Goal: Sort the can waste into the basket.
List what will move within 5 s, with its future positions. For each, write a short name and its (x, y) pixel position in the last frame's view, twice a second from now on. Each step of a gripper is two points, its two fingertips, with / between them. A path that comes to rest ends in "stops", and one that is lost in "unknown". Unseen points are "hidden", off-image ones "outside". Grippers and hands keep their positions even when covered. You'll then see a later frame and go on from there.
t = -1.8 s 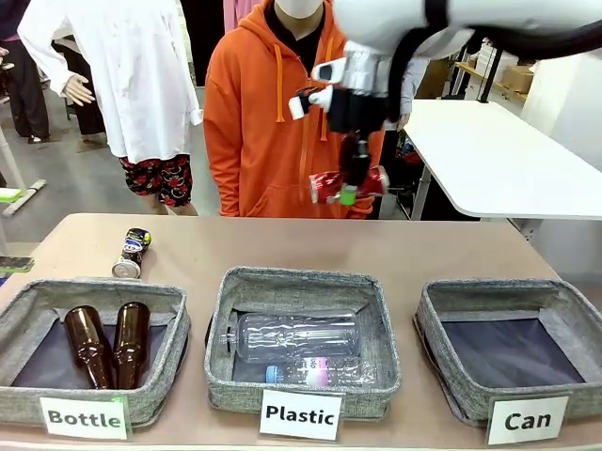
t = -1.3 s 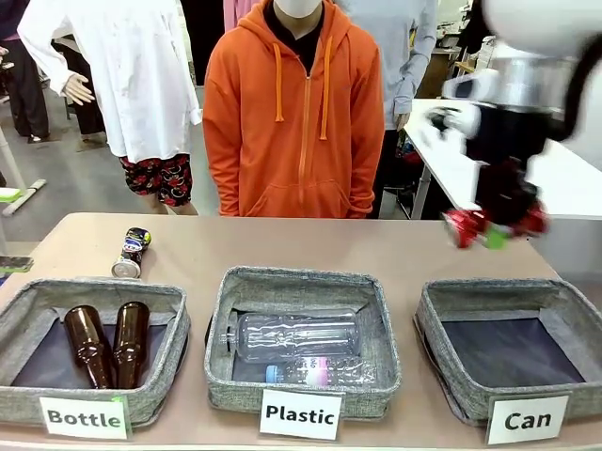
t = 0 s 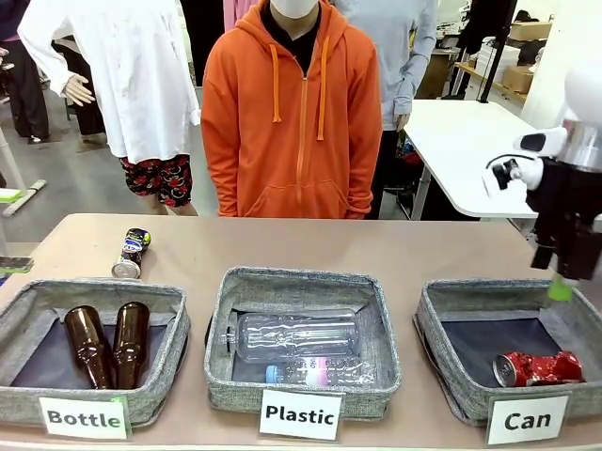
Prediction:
robot's left gripper: (15, 200)/(29, 262) (15, 200)/(29, 262) (15, 200)/(28, 262) (16, 201)/(29, 262) (16, 201)/(29, 262) (55, 202)/(49, 255) (145, 225)/(109, 231) (123, 237)/(85, 224) (133, 234)/(92, 227) (145, 235)/(102, 237) (153, 253)/(113, 254)
robot's right gripper: (542, 272)/(559, 300) (517, 239)/(505, 230) (518, 228)/(502, 191) (519, 230)/(502, 197) stops

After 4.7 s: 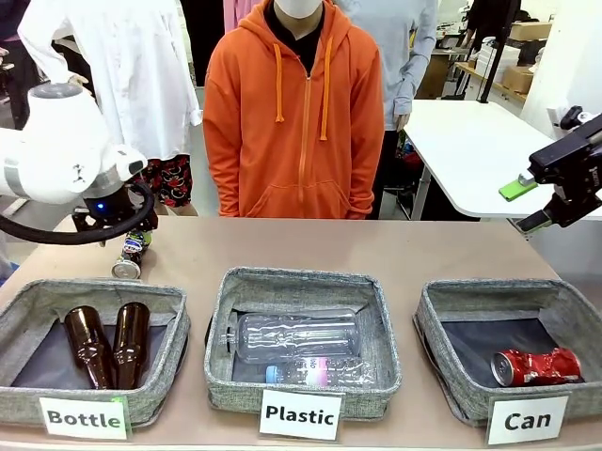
crushed red can: (536, 366) (536, 366) (536, 366) (536, 366) (536, 366) (536, 366) (536, 366) (536, 366) (536, 366) (536, 366) (548, 369)
crushed black and lime can: (132, 253) (132, 253) (132, 253) (121, 238) (113, 228) (111, 235) (110, 241) (422, 191) (545, 301) (534, 289) (483, 351)
robot's left gripper: (148, 241)/(107, 243) (153, 256)/(113, 257) (148, 256)/(119, 257) (138, 250)/(122, 250) (128, 236)/(112, 232) (87, 274)/(80, 262) (122, 255)/(114, 244) (421, 201)/(408, 186) (571, 317)/(556, 301) (557, 312)/(525, 276) (548, 307)/(520, 273)
robot's right gripper: (519, 230)/(503, 197) (519, 230)/(503, 197) (519, 230)/(503, 197) (519, 230)/(503, 197) (520, 230)/(503, 197) (520, 230)/(503, 197) (536, 232)/(516, 203) outside outside outside outside

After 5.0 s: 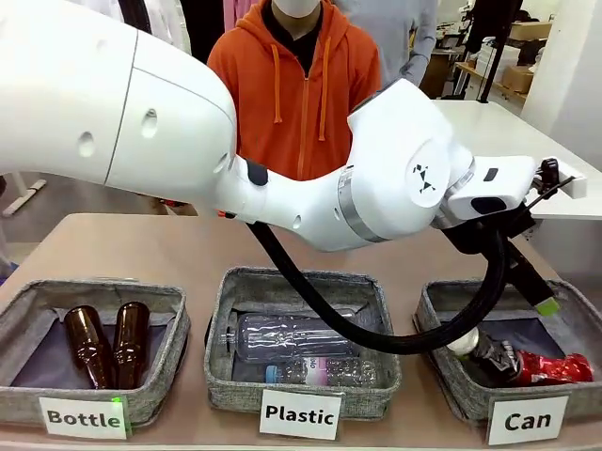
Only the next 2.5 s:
robot's left gripper: (548, 307)/(520, 273) (537, 306)/(506, 273) (420, 252)/(397, 230) (251, 217)/(229, 227) (129, 190)/(122, 233) (114, 186)/(111, 232)
robot's right gripper: outside outside outside (502, 220)/(494, 177) (478, 233)/(486, 182) (487, 232)/(494, 182)

